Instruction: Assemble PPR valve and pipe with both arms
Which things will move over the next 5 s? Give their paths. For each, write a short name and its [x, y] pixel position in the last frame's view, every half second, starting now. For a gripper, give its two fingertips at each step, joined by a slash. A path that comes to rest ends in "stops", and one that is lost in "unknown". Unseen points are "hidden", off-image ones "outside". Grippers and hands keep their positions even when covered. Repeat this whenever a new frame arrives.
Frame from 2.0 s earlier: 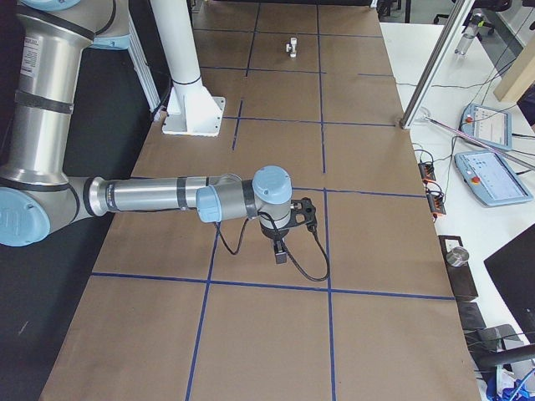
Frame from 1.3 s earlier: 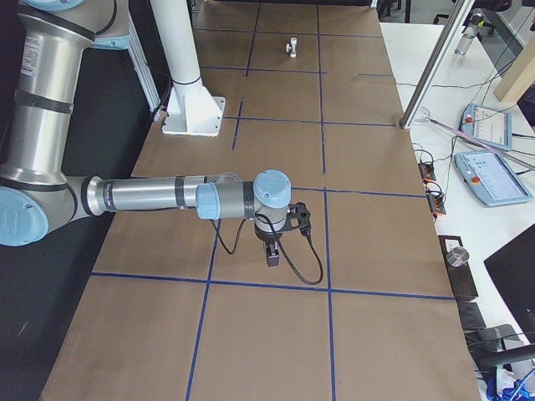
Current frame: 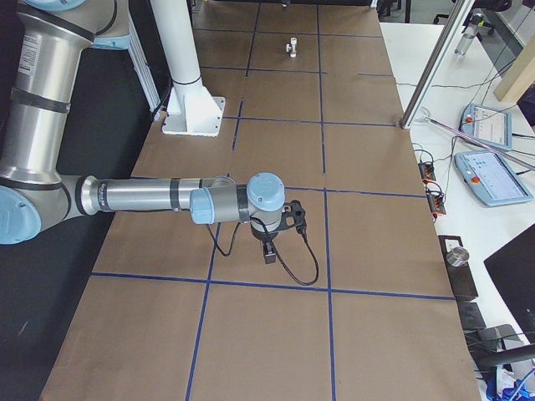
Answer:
white PPR valve: [293, 48] [293, 48] [293, 48] [293, 48] [293, 48] [294, 52] [294, 65] [293, 88] [290, 106] [285, 112] [284, 112]
robot's left gripper: [286, 11]/[283, 17] [290, 29]/[289, 36] [292, 36]/[291, 45] [291, 39]/[290, 47] [291, 42]/[290, 46] [293, 41]/[292, 44] [294, 56]/[293, 59] [289, 83]/[288, 86] [289, 100]/[288, 104] [283, 106]/[282, 110] [282, 106]/[281, 111]

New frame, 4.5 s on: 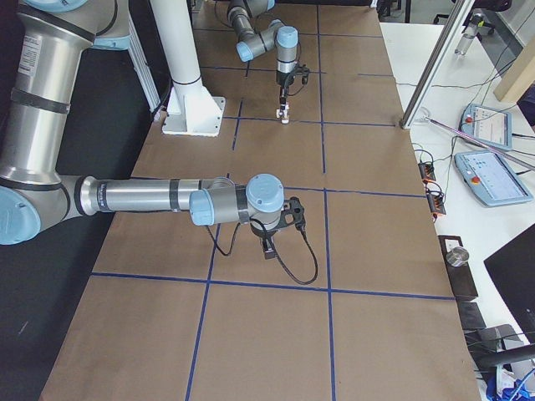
robot's left gripper: [283, 106]/[282, 111] [282, 106]/[281, 110] [282, 105]/[281, 110] [282, 105]/[281, 110] [282, 104]/[281, 111] [285, 90]/[283, 100] [286, 71]/[284, 79] [285, 65]/[283, 73] stops
robot's right gripper: [261, 224]/[267, 251] [261, 225]/[267, 252] [261, 226]/[267, 253] [261, 227]/[266, 254] [261, 227]/[266, 254] [265, 221]/[269, 248] [277, 210]/[278, 233] [279, 209]/[279, 231] [273, 211]/[274, 232] [275, 211]/[277, 231] [276, 216]/[278, 230]

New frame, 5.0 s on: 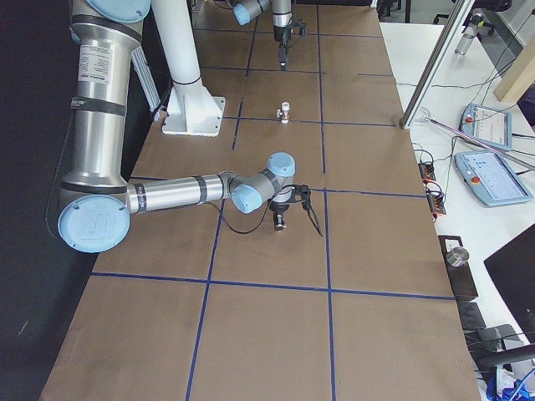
small metal pipe fitting: [281, 226] [284, 206] [287, 185] [288, 161] [286, 134] [285, 108] [285, 98] stops
robot's right gripper: [276, 217]/[278, 230] [277, 220]/[278, 225] [283, 191]/[283, 197] [288, 137]/[287, 142] [283, 98]/[281, 103] [282, 94]/[280, 99] [283, 96]/[280, 101] stops

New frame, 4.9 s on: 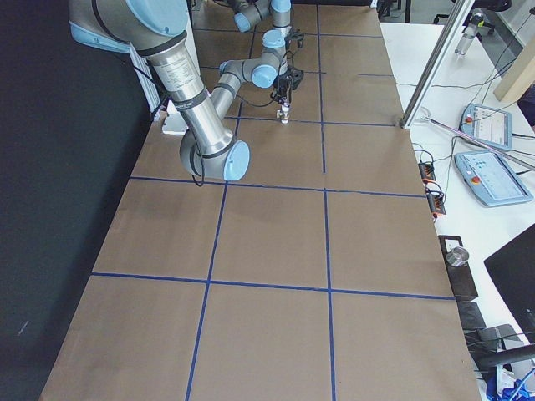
robot's left gripper: [281, 69]/[280, 78] [281, 69]/[279, 78] [281, 67]/[279, 76] [282, 57]/[280, 66] [287, 38]/[282, 46] [291, 15]/[284, 22] outside/[278, 5] outside/[274, 6] outside/[276, 1] outside outside
robot's right gripper: [284, 98]/[281, 103] [285, 95]/[279, 105] [287, 84]/[278, 99] [284, 108]/[274, 125] [282, 156]/[276, 175] [274, 214]/[272, 239] [269, 241]/[272, 270] [260, 247]/[264, 276] [257, 253]/[260, 282] [258, 240]/[262, 269] [260, 237]/[264, 265]

